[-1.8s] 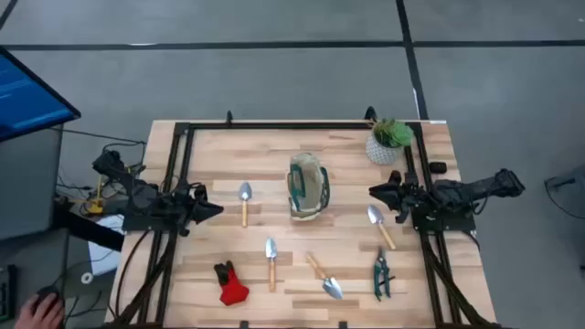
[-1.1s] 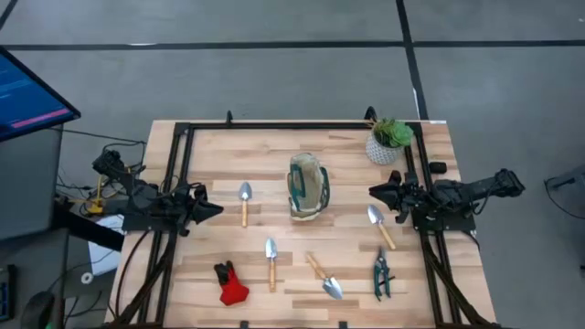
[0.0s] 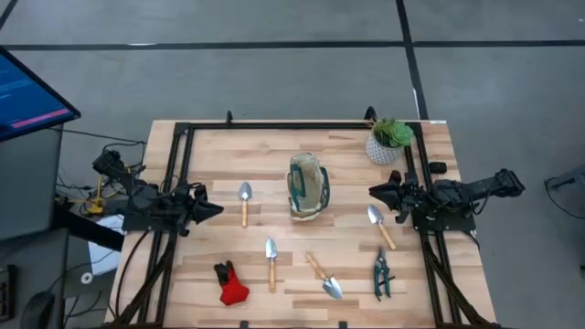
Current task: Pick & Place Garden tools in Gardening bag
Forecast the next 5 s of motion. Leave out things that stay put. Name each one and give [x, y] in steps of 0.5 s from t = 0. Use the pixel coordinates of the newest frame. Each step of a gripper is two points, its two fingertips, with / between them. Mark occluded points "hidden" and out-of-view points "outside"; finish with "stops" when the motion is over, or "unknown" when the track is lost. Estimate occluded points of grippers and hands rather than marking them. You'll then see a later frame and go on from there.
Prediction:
robot's left gripper: [223, 210]/[223, 210] [223, 206]/[223, 206] [219, 199]/[219, 199] [206, 177]/[206, 177] [228, 181]/[228, 181] [245, 246]/[245, 246] [220, 264]/[220, 264] [226, 257]/[227, 257] [222, 261]/[233, 265] [216, 282]/[235, 282] [217, 282]/[235, 281]

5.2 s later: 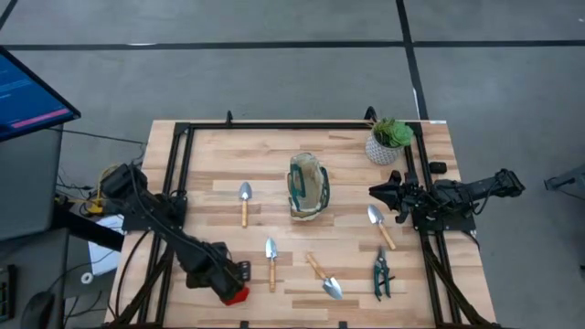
red and black glove: [231, 284] [240, 257] [248, 230] [262, 201] [294, 163] [309, 164] [311, 164] [310, 169] [309, 175] [308, 182] [308, 183]
robot's left gripper: [219, 281]/[237, 279] [221, 278]/[239, 276] [230, 272]/[235, 272] [256, 170]/[256, 170] [293, 134]/[293, 134] [312, 159]/[312, 160] [312, 156]/[314, 158] [308, 150]/[316, 161] [287, 148]/[296, 162] [227, 183]/[240, 186] [232, 196]/[245, 200]

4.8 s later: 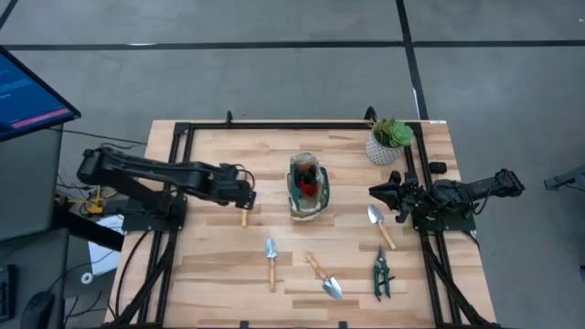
wooden-handled trowel: [245, 203] [245, 203] [245, 203] [247, 203] [249, 204] [250, 205] [270, 217] stops
robot's left gripper: [231, 194]/[244, 197] [235, 195]/[248, 199] [238, 202]/[250, 205] [241, 206]/[252, 208] [241, 211]/[250, 213] [248, 213]/[248, 213] [254, 203]/[254, 203] [251, 204]/[255, 205] [255, 224]/[266, 224] [246, 230]/[260, 230] [254, 221]/[268, 221]

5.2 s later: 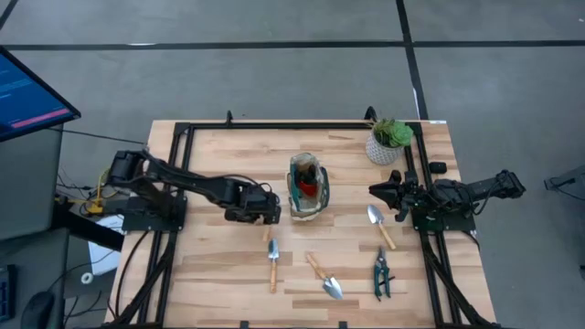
wooden-handled trowel: [270, 217] [270, 217] [270, 217] [270, 217] hidden [259, 196] [250, 188] [260, 191] [261, 182] [262, 173] [263, 164]
robot's left gripper: [256, 219]/[270, 221] [262, 225]/[275, 228] [265, 227]/[271, 229] [265, 228]/[266, 228] [251, 219]/[251, 219] [254, 211]/[254, 211] [246, 200]/[246, 200] [256, 201]/[256, 201] [257, 200]/[257, 200] [261, 186]/[261, 186] [263, 172]/[263, 172]
robot's right gripper: [369, 190]/[369, 187] [369, 190]/[369, 187] [369, 190]/[369, 187] [369, 190]/[369, 187] [369, 190]/[369, 187] [369, 190]/[369, 187] [375, 183]/[375, 179] [366, 179]/[367, 174] [316, 186]/[317, 178] [280, 195]/[282, 180] [275, 195]/[276, 180]

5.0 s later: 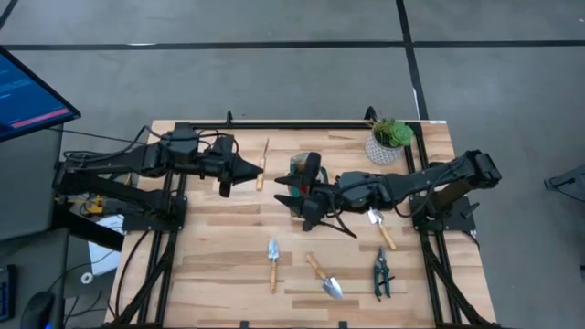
wooden-handled trowel: [263, 164] [271, 166] [279, 167] [285, 171] [290, 176] [291, 184] [276, 185] [276, 170] [284, 171] [289, 173] [291, 177]
robot's left gripper: [263, 172]/[263, 172] [276, 172]/[276, 172] [281, 175]/[281, 174] [283, 175]/[283, 175] [283, 174]/[283, 174] [261, 149]/[261, 149] [221, 133]/[220, 133] [212, 131]/[212, 131] [214, 131]/[214, 131] [219, 131]/[219, 131] [222, 132]/[222, 132]
robot's right gripper: [275, 195]/[276, 180] [275, 194]/[274, 179] [276, 192]/[275, 180] [276, 185]/[276, 180] [277, 184]/[277, 179] [290, 179]/[290, 173] [264, 183]/[263, 178] [267, 165]/[266, 161] [276, 167]/[275, 163] [281, 166]/[279, 163] [278, 170]/[277, 167]

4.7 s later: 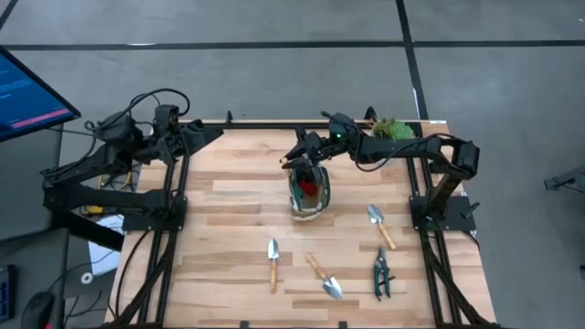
wooden-handled trowel: [291, 174] [291, 179] [291, 184] [293, 187] stops
robot's left gripper: [221, 132]/[221, 132] [222, 132]/[222, 132] [222, 132]/[222, 132] [222, 131]/[222, 131] [240, 152]/[240, 152] [242, 160]/[242, 161] [242, 167]/[243, 169] [242, 161]/[242, 161] [241, 156]/[240, 156] [239, 151]/[238, 151] [240, 156]/[238, 157]
robot's right gripper: [281, 167]/[279, 163] [276, 172]/[275, 169] [279, 177]/[278, 174] [281, 180]/[278, 173] [293, 163]/[291, 151] [311, 158]/[315, 148] [351, 199]/[359, 192] [384, 222]/[397, 210] [381, 239]/[394, 227] [345, 244]/[355, 232] [313, 262]/[324, 249]

